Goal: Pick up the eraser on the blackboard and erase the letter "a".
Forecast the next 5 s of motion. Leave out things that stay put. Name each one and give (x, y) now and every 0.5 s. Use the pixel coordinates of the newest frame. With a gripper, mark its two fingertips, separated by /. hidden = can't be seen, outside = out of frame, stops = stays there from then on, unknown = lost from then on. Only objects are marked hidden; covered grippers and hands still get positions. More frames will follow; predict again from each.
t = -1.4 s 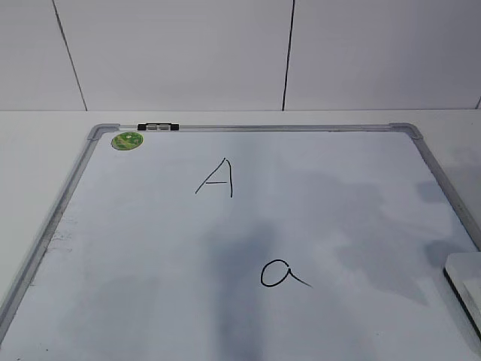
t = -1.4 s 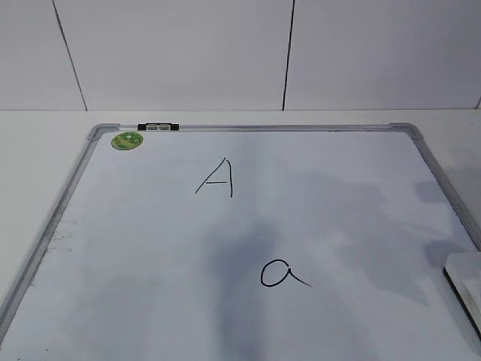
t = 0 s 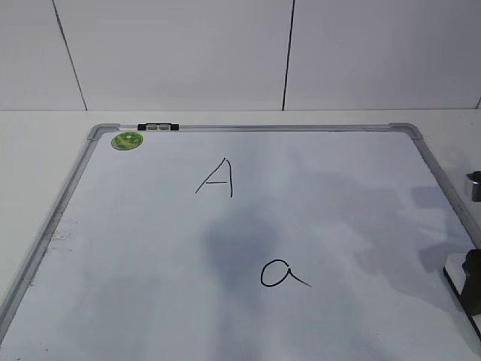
white board eraser: (475, 295) (475, 295) (475, 295) (475, 295) (475, 289) (476, 282) (476, 275) (478, 263) (479, 253) stops
right gripper: (468, 313)/(479, 308) (467, 311)/(479, 306) (467, 311)/(479, 305) (467, 311)/(479, 305) (467, 305)/(479, 300) (468, 299)/(479, 294) (469, 294)/(479, 288) outside outside outside outside

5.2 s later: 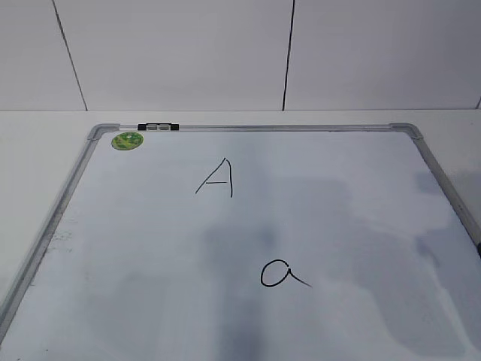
left gripper: outside outside outside outside (17, 223)/(0, 226) (27, 222)/(0, 225) (43, 228)/(10, 232) (49, 236)/(18, 240) (49, 241)/(21, 245) (49, 249)/(26, 252) (49, 249)/(26, 252)

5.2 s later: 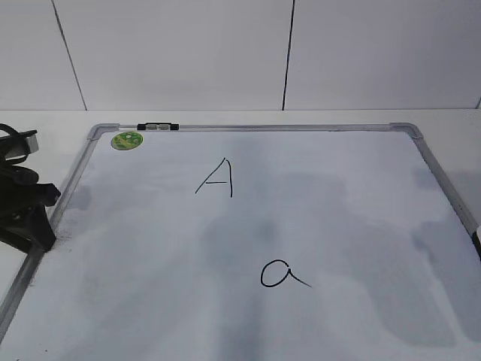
white board eraser: (479, 246) (479, 245) (479, 245) (479, 243) (449, 251) (412, 262) (365, 263) (326, 263) (295, 274) (255, 288) (274, 273)
right gripper: outside outside outside outside outside (371, 263)/(427, 249) (337, 264)/(389, 246) (301, 268)/(347, 245) (270, 283)/(314, 254) (231, 303)/(274, 270) (250, 284)/(293, 254)

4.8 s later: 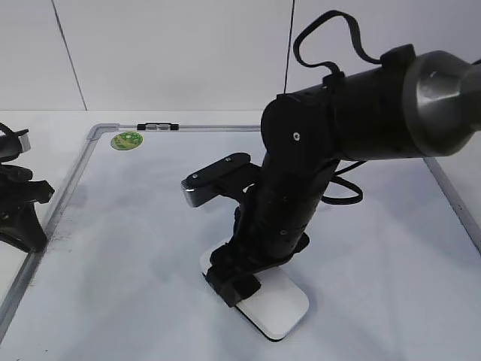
white board eraser: (254, 289) (296, 256) (286, 269) (275, 279) (318, 253) (372, 233) (426, 213) (445, 202) (443, 204) stops
right gripper: (230, 304)/(274, 270) (271, 263)/(315, 237) (262, 281)/(304, 249) (252, 295)/(293, 261) (293, 261)/(337, 233) (345, 237)/(392, 214) (399, 212)/(451, 201) (417, 197)/(472, 191) (416, 201)/(471, 195) (416, 204)/(469, 197) (415, 197)/(468, 192)

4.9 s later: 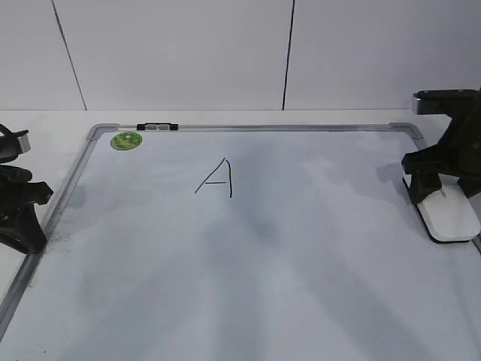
left gripper: (40, 251)/(27, 253) (40, 251)/(27, 253) (40, 251)/(25, 253) (35, 226)/(13, 229) (9, 178)/(0, 182) outside outside outside outside outside outside
right gripper: (415, 202)/(468, 196) (416, 180)/(469, 177) (420, 161)/(472, 159) (423, 156)/(476, 155) (422, 158)/(473, 157) (442, 136)/(479, 135) outside outside outside outside outside

